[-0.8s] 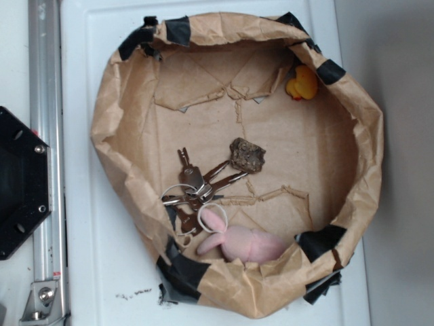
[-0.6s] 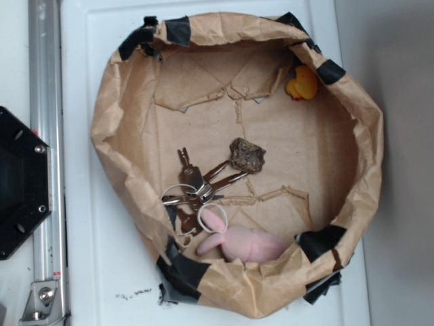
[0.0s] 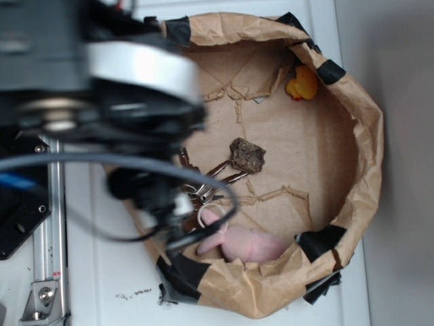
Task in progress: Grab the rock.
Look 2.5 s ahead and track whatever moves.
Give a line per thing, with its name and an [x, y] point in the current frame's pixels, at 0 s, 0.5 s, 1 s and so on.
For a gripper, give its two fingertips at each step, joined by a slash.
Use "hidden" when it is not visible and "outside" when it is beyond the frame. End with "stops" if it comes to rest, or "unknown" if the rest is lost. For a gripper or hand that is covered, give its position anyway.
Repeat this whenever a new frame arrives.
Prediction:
black robot gripper: [125, 156]/[186, 132] [189, 155]/[239, 138] [232, 153]/[274, 141] [246, 150]/[285, 142] [260, 146]/[296, 142] [271, 143]/[304, 143]

